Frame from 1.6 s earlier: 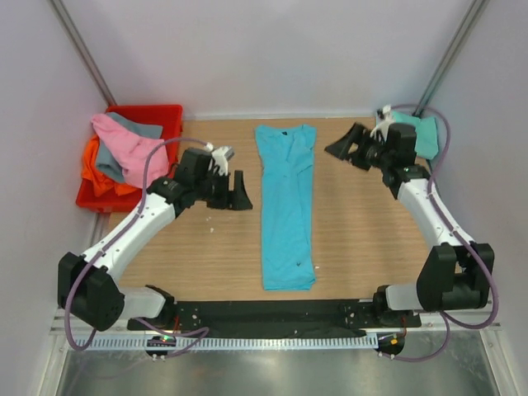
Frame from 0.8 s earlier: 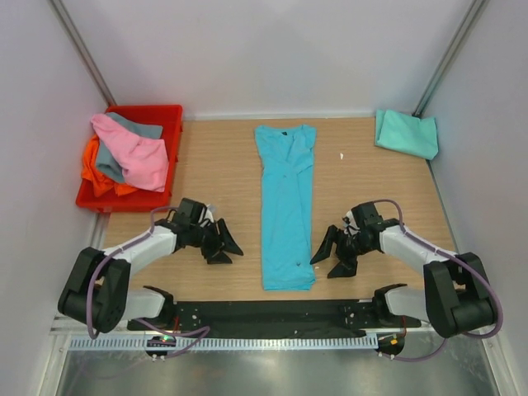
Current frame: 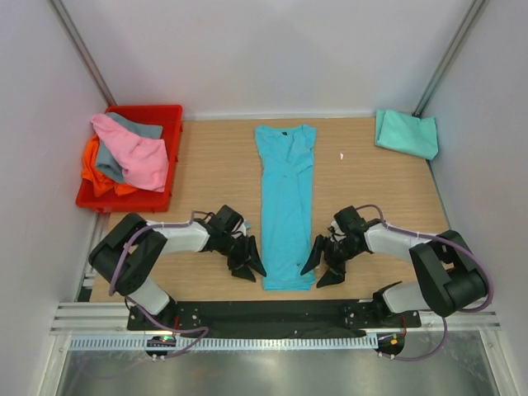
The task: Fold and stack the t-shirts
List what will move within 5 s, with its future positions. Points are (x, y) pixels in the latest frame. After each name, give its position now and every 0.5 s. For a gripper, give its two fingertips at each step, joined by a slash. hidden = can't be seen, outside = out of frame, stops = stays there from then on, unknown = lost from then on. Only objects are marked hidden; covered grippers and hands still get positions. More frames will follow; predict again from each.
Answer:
turquoise blue t-shirt: (286, 206) (286, 206) (286, 206) (286, 187) (286, 178) (286, 175) stops
robot's left gripper: (257, 279)/(265, 274) (265, 281)/(271, 278) (269, 281)/(269, 281) (279, 242)/(279, 242) (272, 201)/(272, 201) (269, 183)/(269, 183) (270, 175)/(271, 174) (264, 171)/(270, 166) (255, 216)/(263, 210) (258, 220)/(266, 214) (262, 218)/(269, 211)
robot's right gripper: (302, 274)/(316, 285) (303, 275)/(313, 283) (307, 280)/(307, 280) (306, 241)/(306, 241) (309, 202)/(309, 202) (305, 181)/(306, 181) (303, 169)/(303, 169) (309, 170)/(319, 177) (309, 210)/(317, 217) (300, 219)/(308, 226) (303, 217)/(312, 224)

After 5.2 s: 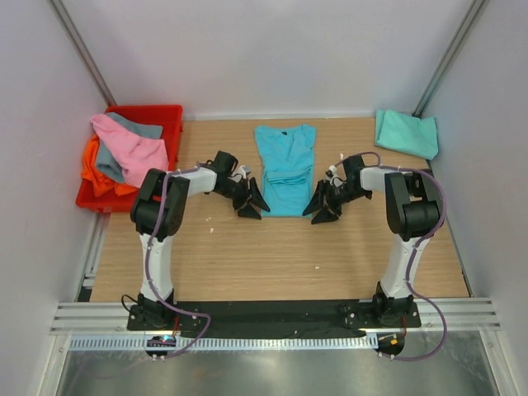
turquoise blue t-shirt: (286, 171) (286, 171) (286, 171) (284, 171) (284, 172) (283, 170) (282, 158) (281, 154) (281, 154) (282, 155) (284, 159)
robot's left gripper: (262, 218)/(270, 211) (266, 215)/(269, 212) (268, 209)/(268, 209) (270, 193)/(270, 193) (268, 187)/(268, 187) (269, 154)/(269, 154) (269, 144)/(269, 144) (259, 131)/(266, 129) (259, 161)/(270, 156) (245, 167)/(255, 160) (247, 167)/(256, 158)
robot's right gripper: (304, 215)/(312, 222) (304, 214)/(309, 220) (311, 212)/(311, 212) (316, 193)/(316, 193) (316, 189)/(316, 189) (309, 156)/(309, 156) (306, 141)/(306, 141) (310, 132)/(318, 135) (302, 132)/(307, 136) (283, 140)/(286, 144) (281, 156)/(287, 159)

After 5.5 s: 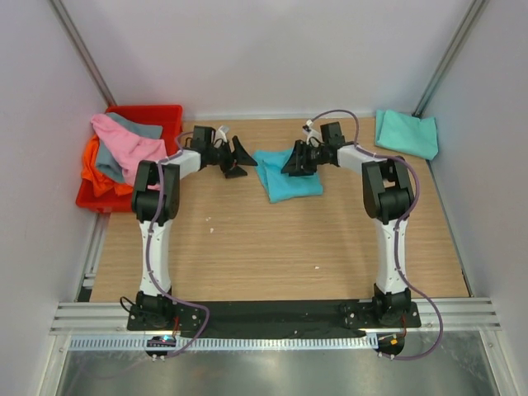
turquoise blue t-shirt: (288, 175) (285, 179) (285, 179) (285, 179) (285, 179) (285, 180) (285, 181) (295, 182) (330, 167) (373, 144) (378, 136)
robot's left gripper: (248, 173)/(257, 164) (247, 168)/(254, 161) (271, 160)/(275, 156) (278, 175)/(282, 171) (278, 180)/(283, 176) (277, 182)/(282, 177) (276, 182)/(281, 178) (242, 154)/(248, 152) (232, 171)/(237, 169) stops
robot's right gripper: (282, 172)/(288, 175) (309, 152)/(317, 155) (326, 162)/(333, 166) (321, 157)/(330, 165) (300, 163)/(307, 168) (293, 167)/(299, 171) (297, 172)/(298, 172) (311, 173)/(311, 173) (342, 154)/(342, 154) (379, 126)/(379, 125) (388, 119)/(388, 119)

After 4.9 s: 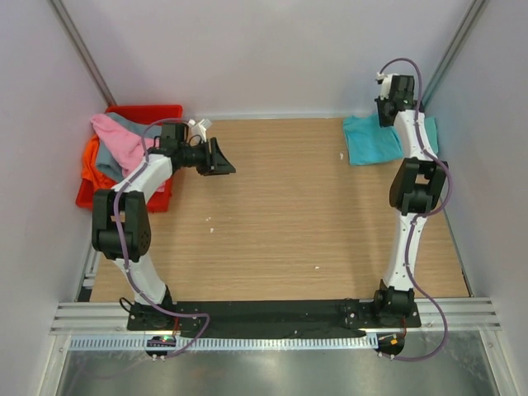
turquoise blue t-shirt: (373, 139) (402, 124) (416, 125) (417, 130) (417, 130) (417, 130) (417, 130) (417, 131) stops
robot's right gripper: (385, 121)/(386, 121) (414, 106)/(415, 106) (426, 100)/(426, 100) (407, 124)/(430, 122) (409, 104)/(433, 103) (391, 120)/(409, 120) (389, 128)/(404, 129) (393, 132)/(400, 132) (394, 138)/(394, 138) (386, 144)/(386, 144) (396, 129)/(407, 130)

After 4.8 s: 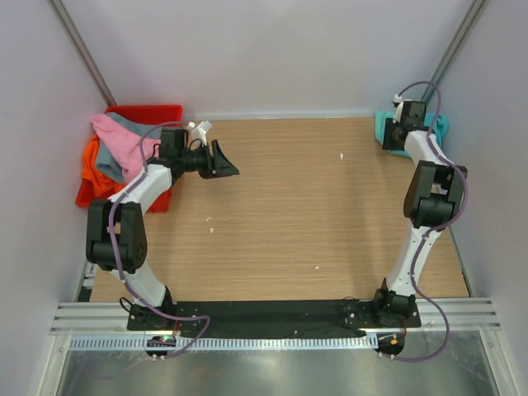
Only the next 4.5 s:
robot's left gripper: (233, 174)/(239, 171) (232, 176)/(239, 174) (232, 178)/(239, 176) (231, 178)/(238, 176) (231, 178)/(238, 176) (231, 178)/(238, 176) (231, 178)/(238, 176) (231, 178)/(238, 176) (231, 178)/(238, 176) (195, 167)/(219, 166)
robot's right gripper: (386, 145)/(396, 146) (407, 99)/(417, 100) (391, 114)/(401, 114) (380, 123)/(389, 123) (384, 120)/(393, 119) (388, 119)/(396, 118) (390, 121)/(393, 121) (387, 121)/(387, 121) (367, 125)/(387, 122) (317, 120)/(341, 120)

